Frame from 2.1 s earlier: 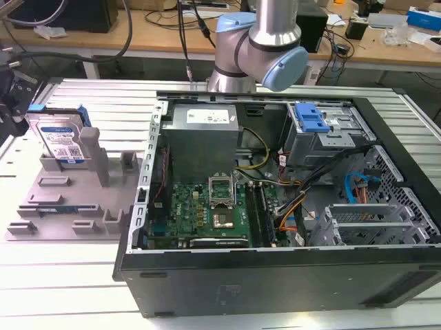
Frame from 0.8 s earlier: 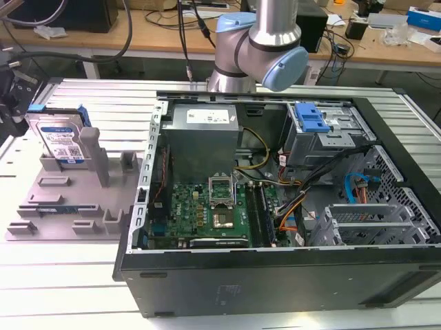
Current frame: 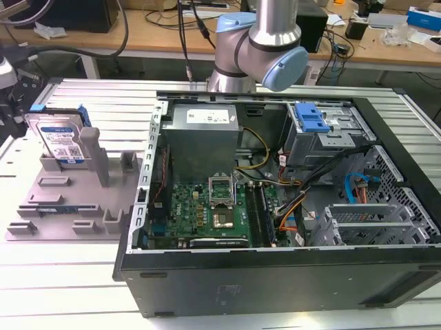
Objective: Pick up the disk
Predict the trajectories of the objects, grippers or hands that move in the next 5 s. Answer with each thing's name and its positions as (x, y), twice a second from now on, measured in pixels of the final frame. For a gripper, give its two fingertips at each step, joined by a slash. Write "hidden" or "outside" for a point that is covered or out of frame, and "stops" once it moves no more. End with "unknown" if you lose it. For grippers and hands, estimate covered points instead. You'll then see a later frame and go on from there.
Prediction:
black robot gripper: (22, 135)/(0, 138) (25, 134)/(2, 140) (28, 133)/(3, 142) (31, 132)/(5, 144) (34, 131)/(7, 146) (34, 131)/(9, 147) (34, 131)/(10, 147) (33, 130)/(11, 147) (32, 129)/(12, 147) (31, 127)/(13, 145) (31, 125)/(14, 143)

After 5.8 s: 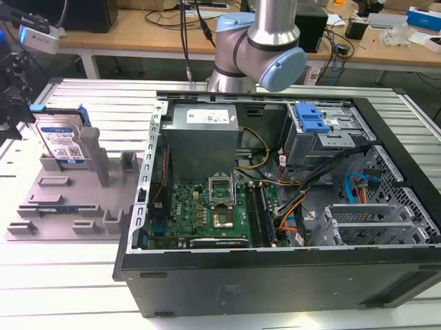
black robot gripper: (31, 122)/(16, 139) (32, 114)/(18, 130) (33, 107)/(20, 122) (34, 101)/(22, 115) (34, 101)/(22, 115) (35, 101)/(23, 114) (36, 101)/(25, 114) (38, 102)/(27, 116) (41, 104)/(30, 118) (43, 105)/(32, 120) (43, 106)/(32, 121)

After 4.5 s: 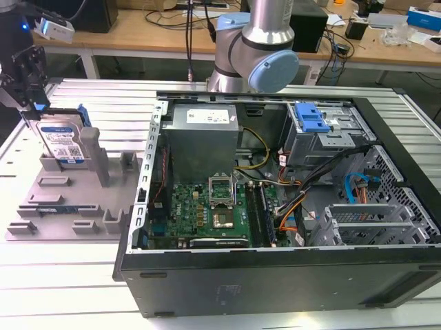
black robot gripper: (43, 105)/(32, 120) (43, 106)/(32, 121) (43, 108)/(32, 122) (43, 109)/(33, 123) (44, 110)/(34, 125) (44, 112)/(35, 126) (45, 113)/(35, 127) stops

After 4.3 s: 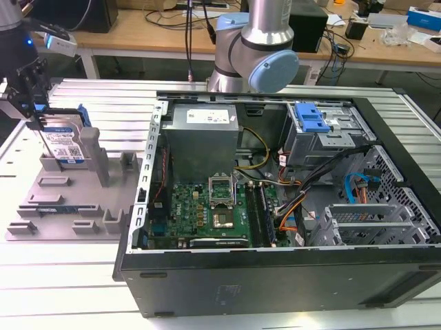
hard disk in blue caddy: (63, 137) (63, 137) (63, 137) (63, 137) (63, 137) (63, 137) (62, 136) (59, 127) (53, 116) (46, 103) (41, 91)
black robot gripper: (45, 114)/(36, 129) (45, 115)/(36, 130) (45, 115)/(36, 130) (44, 118)/(37, 129) (42, 121)/(39, 129) (42, 121)/(39, 129) (42, 120)/(39, 128) (37, 110)/(33, 119) (30, 98)/(26, 106) (23, 82)/(19, 90) (17, 66)/(14, 74)

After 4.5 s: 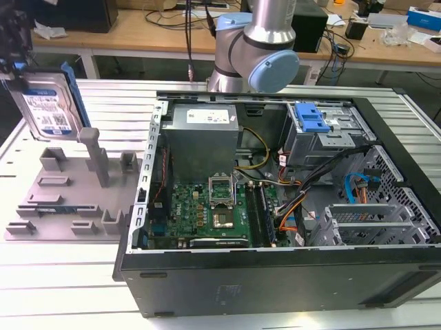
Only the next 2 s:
hard disk in blue caddy: (46, 103) (41, 91) (36, 79) (30, 66) (26, 56)
black robot gripper: (23, 82)/(19, 90) (17, 66)/(14, 74) (11, 50)/(9, 57) (5, 34)/(4, 41) (0, 21)/(0, 28)

